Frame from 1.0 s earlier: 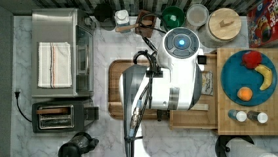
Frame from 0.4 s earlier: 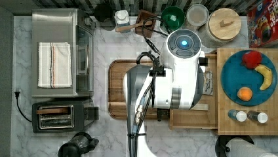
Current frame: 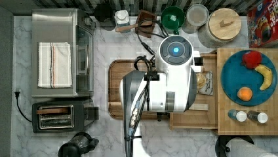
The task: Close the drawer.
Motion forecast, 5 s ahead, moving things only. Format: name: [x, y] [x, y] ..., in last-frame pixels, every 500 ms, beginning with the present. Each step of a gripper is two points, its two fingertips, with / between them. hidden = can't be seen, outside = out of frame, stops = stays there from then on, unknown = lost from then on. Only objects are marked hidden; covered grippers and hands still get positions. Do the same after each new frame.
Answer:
wooden drawer with black handle: [194, 91] [194, 91] [194, 91] [194, 91] [194, 91] [198, 91] [206, 91] [225, 91] [237, 91] stops
gripper: [171, 77]/[162, 70] [157, 80]/[138, 73] [141, 79]/[128, 78] [138, 81]/[134, 81] [146, 87]/[143, 86] [162, 89]/[158, 89] [170, 89]/[167, 90] [188, 85]/[185, 85] [205, 85]/[202, 85] stops

